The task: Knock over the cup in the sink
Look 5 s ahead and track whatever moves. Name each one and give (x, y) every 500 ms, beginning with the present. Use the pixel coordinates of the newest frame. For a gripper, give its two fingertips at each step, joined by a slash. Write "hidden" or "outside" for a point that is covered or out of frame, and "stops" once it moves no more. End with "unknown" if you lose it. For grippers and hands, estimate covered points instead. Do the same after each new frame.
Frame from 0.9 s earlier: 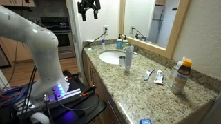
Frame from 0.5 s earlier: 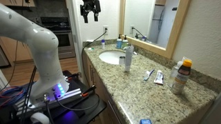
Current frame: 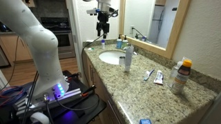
black robot gripper: (99, 36)/(105, 39) (101, 38)/(106, 40) (107, 44)/(111, 46) (114, 51)/(117, 52) (120, 57)/(122, 58) (121, 59)/(122, 60) (122, 61)/(123, 62) (122, 61)/(123, 63) (120, 62)/(121, 64) (121, 61)/(122, 62) (126, 58)/(127, 59)

